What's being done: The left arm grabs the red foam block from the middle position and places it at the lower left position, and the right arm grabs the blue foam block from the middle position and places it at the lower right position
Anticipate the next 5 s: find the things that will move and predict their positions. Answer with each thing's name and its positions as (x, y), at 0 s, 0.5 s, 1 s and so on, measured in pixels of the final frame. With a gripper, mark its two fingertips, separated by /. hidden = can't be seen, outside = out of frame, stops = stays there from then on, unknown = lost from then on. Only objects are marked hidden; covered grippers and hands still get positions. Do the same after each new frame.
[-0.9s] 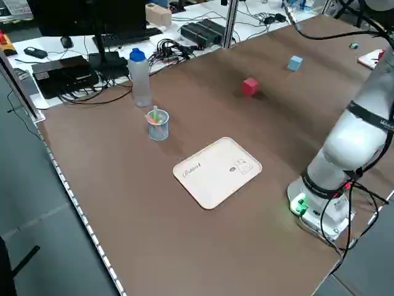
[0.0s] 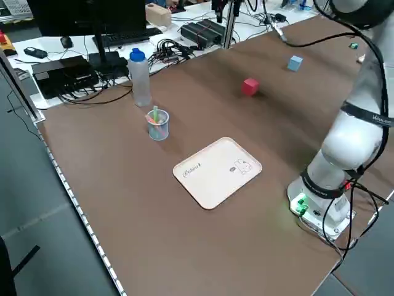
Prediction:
red foam block: (250, 87) (250, 87) (250, 87) (250, 87) (250, 87) (250, 87) (240, 83) (227, 79) (216, 90) (205, 125) (197, 155)
left gripper: (220, 22)/(236, 16) (229, 43)/(242, 37) (237, 65)/(248, 59) (243, 79)/(252, 73) (246, 84)/(253, 78) (248, 88)/(254, 82) (237, 85)/(244, 78) (223, 80)/(232, 72) (211, 92)/(221, 83) (200, 128)/(210, 119) (192, 157)/(203, 148)
right gripper: outside outside outside (295, 47)/(304, 43) (293, 54)/(302, 49) (292, 60)/(301, 55) (292, 62)/(300, 57) (294, 64)/(300, 59) (294, 65)/(299, 60) outside outside

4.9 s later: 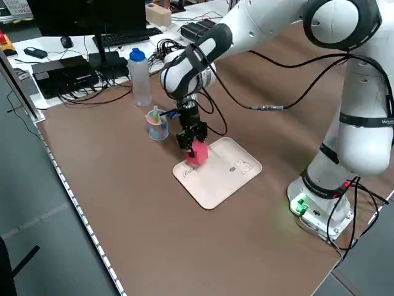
red foam block: (196, 153) (200, 163) stops
left gripper: (191, 156)/(202, 147) (192, 162)/(207, 153) (191, 125)/(208, 116) (190, 76)/(209, 68) (202, 35)/(220, 28) (225, 14)/(242, 9) (235, 7)/(252, 4) stops

